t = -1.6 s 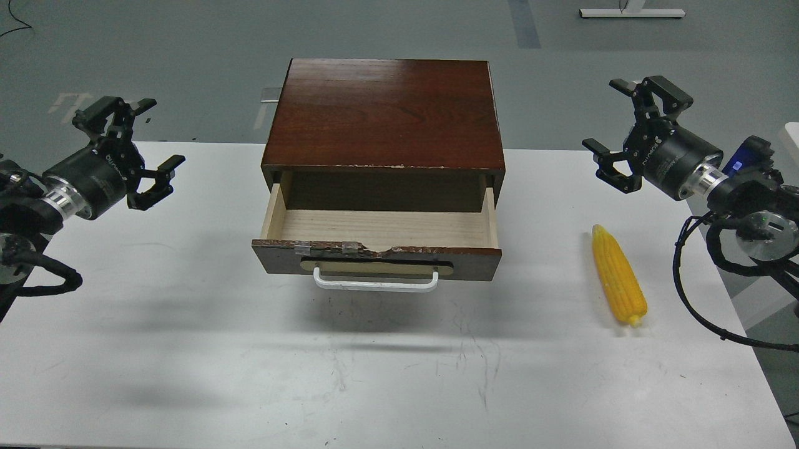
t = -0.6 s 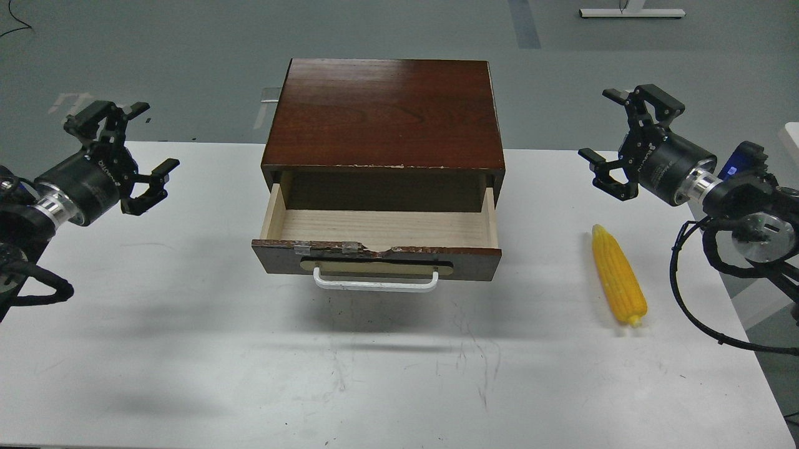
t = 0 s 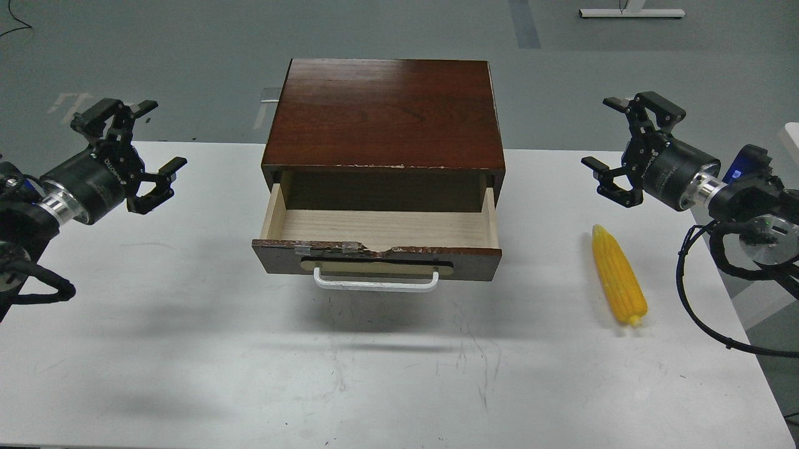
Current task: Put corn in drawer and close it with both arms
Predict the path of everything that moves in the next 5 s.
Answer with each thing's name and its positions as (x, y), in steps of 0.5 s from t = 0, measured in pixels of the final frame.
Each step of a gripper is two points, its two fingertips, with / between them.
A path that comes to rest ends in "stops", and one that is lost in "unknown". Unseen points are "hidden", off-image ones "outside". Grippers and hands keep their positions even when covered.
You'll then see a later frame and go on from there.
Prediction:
yellow corn cob: (619, 276) (619, 276) (619, 276) (618, 275) (614, 273) (544, 238) (418, 189) (370, 187) (371, 214) stops
robot's left gripper: (147, 97)/(177, 149) (147, 100)/(176, 152) (153, 100)/(183, 152) (141, 94)/(171, 147) (142, 99)/(172, 152) (138, 98)/(168, 151) (137, 98)/(167, 151) (121, 100)/(151, 153) (121, 102)/(150, 155) stops
robot's right gripper: (609, 103)/(588, 157) (600, 123)/(591, 175) (622, 220)/(665, 230) (602, 275)/(627, 276) (608, 261)/(608, 261) (603, 140)/(603, 140) (423, 134)/(423, 134) (379, 215)/(387, 158) (366, 202)/(378, 141) outside/(501, 7) (641, 76)/(613, 129)

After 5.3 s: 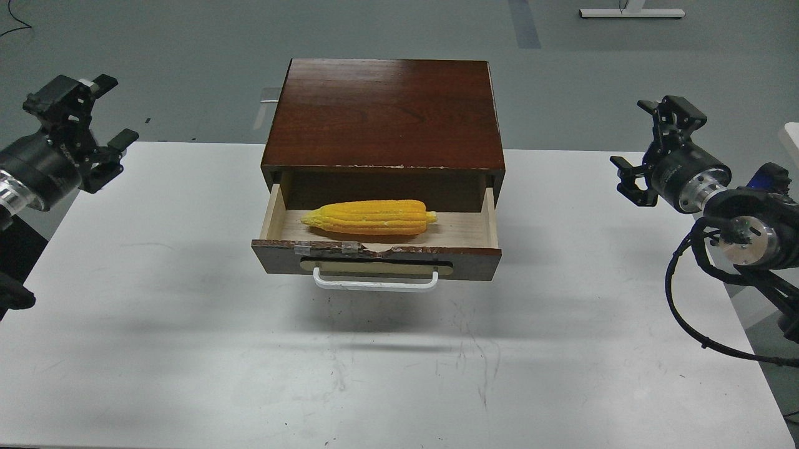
yellow corn cob: (371, 217) (371, 217) (371, 217) (371, 217) (371, 217) (371, 217) (371, 217) (371, 217) (371, 200) (372, 190) (372, 181)
wooden drawer with white handle: (378, 233) (378, 233) (378, 233) (378, 233) (378, 233) (378, 233) (378, 233) (378, 233) (379, 217) (380, 205) (382, 194)
robot's left gripper: (104, 67)/(124, 116) (188, 146)/(187, 150) (267, 215)/(267, 215) (358, 298)/(358, 298) (391, 318)/(391, 318) (385, 313)/(385, 313) (373, 305)/(373, 305) (380, 301)/(380, 301) (376, 273)/(376, 273) (381, 256)/(381, 256) (379, 239)/(379, 239)
robot's right gripper: (645, 106)/(618, 156) (661, 129)/(635, 177) (673, 153)/(651, 199) (660, 120)/(636, 168) (655, 128)/(632, 174) (645, 139)/(624, 184) (645, 143)/(625, 188) stops

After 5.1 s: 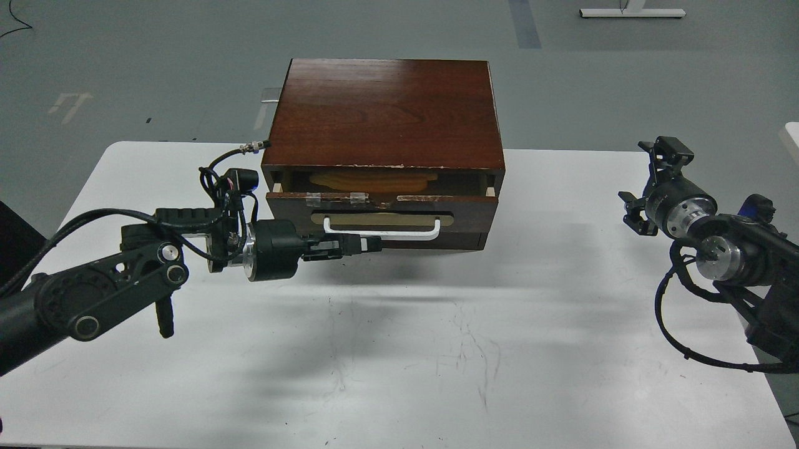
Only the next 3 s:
wooden drawer with white handle: (382, 192) (383, 183) (383, 173) stops
robot's left gripper: (382, 239)/(382, 239) (384, 218)/(384, 218) (383, 208)/(383, 208) (391, 204)/(384, 207) (398, 204)/(377, 218) outside/(243, 15) (158, 82)/(190, 133)
robot's right gripper: (644, 146)/(624, 191) (644, 146)/(624, 191) (641, 150)/(623, 195) (640, 149)/(622, 195) (643, 144)/(625, 190) (646, 113)/(623, 160) (622, 63)/(587, 111)

